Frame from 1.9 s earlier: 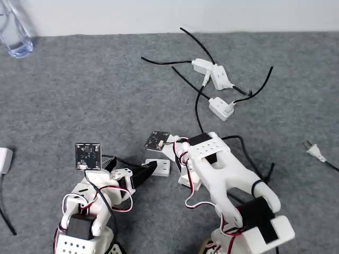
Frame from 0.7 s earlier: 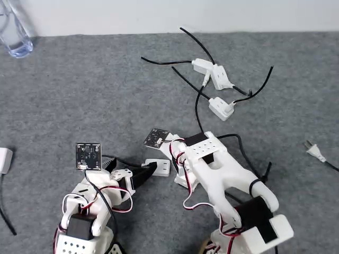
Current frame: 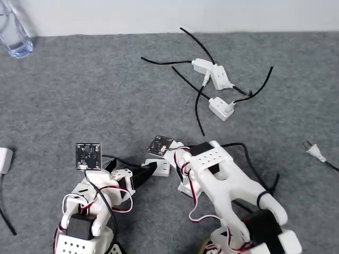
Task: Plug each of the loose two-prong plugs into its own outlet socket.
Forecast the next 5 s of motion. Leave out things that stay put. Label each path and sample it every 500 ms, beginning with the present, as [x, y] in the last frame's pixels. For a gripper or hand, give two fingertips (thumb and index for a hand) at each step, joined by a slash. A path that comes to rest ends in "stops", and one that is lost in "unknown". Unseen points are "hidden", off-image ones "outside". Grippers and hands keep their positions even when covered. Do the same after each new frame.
right gripper: [183, 172]/[189, 165] [183, 172]/[189, 165] [181, 173]/[187, 166] [180, 174]/[186, 166] [189, 171]/[193, 163] [195, 169]/[198, 160] [194, 168]/[197, 159] [193, 167]/[195, 158] [191, 166]/[193, 157] stops

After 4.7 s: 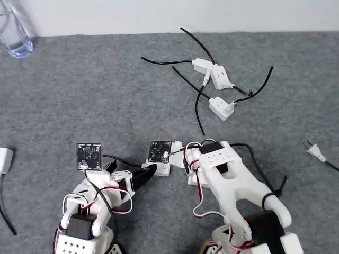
left gripper: [115, 160]/[156, 165] [115, 160]/[156, 165] [115, 160]/[156, 165] [115, 160]/[156, 165] [122, 160]/[162, 168] [128, 159]/[168, 170] [132, 159]/[172, 173] [133, 159]/[171, 172] [133, 157]/[171, 171] [132, 156]/[169, 169] [131, 156]/[168, 169]
right gripper: [190, 165]/[192, 156] [190, 166]/[192, 157] [190, 167]/[193, 158] [190, 167]/[194, 159] [186, 168]/[190, 160] [183, 169]/[187, 160] [178, 170]/[183, 161] [173, 172]/[179, 163] [173, 171]/[179, 162] stops

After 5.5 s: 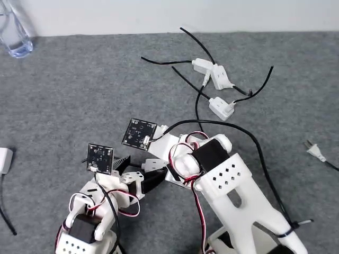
left gripper: [130, 156]/[167, 168] [133, 160]/[172, 174] [125, 161]/[162, 172] [95, 166]/[118, 163] stops
right gripper: [172, 167]/[177, 158] [171, 165]/[176, 156] [171, 163]/[176, 154] [170, 157]/[174, 149] [164, 154]/[166, 146] [163, 161]/[163, 153] [163, 162]/[163, 154] [163, 163]/[163, 155] [163, 164]/[163, 156] stops

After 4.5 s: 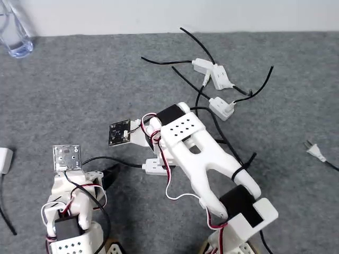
white outlet socket with black cord: [157, 167] [158, 168] [159, 168] [160, 169] [158, 168] [158, 168] [158, 167] [158, 162] [169, 139] [194, 78] [197, 76]
left gripper: [96, 167]/[119, 164] [96, 167]/[119, 164] [96, 167]/[119, 164] [96, 167]/[119, 164] [96, 167]/[119, 164] [93, 167]/[116, 164] [81, 168]/[105, 160] stops
right gripper: [163, 164]/[163, 156] [164, 165]/[164, 157] [166, 166]/[165, 158] [166, 167]/[166, 159] [165, 166]/[164, 158] [163, 169]/[162, 161] [161, 169]/[160, 161] [163, 164]/[162, 156] [174, 140]/[176, 132] [195, 79]/[205, 75] [197, 77]/[206, 71]

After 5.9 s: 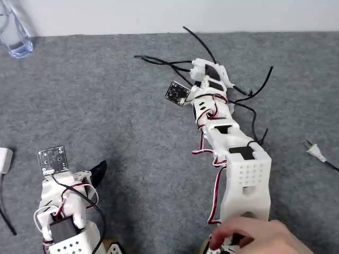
white outlet socket with black cord: [202, 73] [198, 80] hidden hidden hidden hidden [198, 80] stops
left gripper: [81, 168]/[105, 160] [81, 168]/[105, 160] [81, 168]/[105, 160] [81, 168]/[105, 160] [81, 168]/[105, 160] [81, 168]/[105, 160] [75, 168]/[99, 160] [61, 167]/[86, 159] [47, 167]/[72, 159] [38, 167]/[64, 158] outside
right gripper: [199, 74]/[207, 66] [192, 88]/[203, 68] [198, 66]/[211, 45] [204, 45]/[218, 23] [211, 38]/[229, 12] [221, 69]/[245, 48] [227, 108]/[250, 102] [223, 125]/[244, 120] [220, 141]/[237, 138] [216, 152]/[231, 149] [212, 155]/[226, 151]
human hand: [235, 253]/[213, 247] [241, 253]/[224, 253] outside outside outside outside outside outside outside outside outside

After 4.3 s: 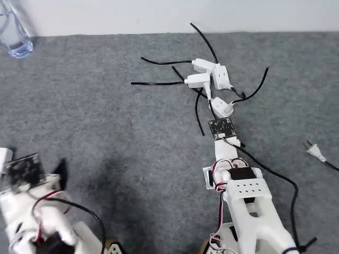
left gripper: [38, 167]/[64, 158] outside outside [0, 157]/[28, 167] [0, 157]/[21, 166] [0, 157]/[15, 164] [4, 155]/[19, 162] [12, 153]/[29, 161] [63, 139]/[83, 141] [146, 153]/[144, 171] [152, 161]/[150, 179]
right gripper: [218, 151]/[233, 149] [214, 154]/[228, 150] [210, 156]/[224, 152] [209, 157]/[223, 152] [209, 157]/[222, 152] [209, 157]/[222, 152] [211, 157]/[225, 152] [215, 156]/[228, 151] [233, 152]/[247, 151] [244, 148]/[258, 149] [244, 148]/[258, 148]

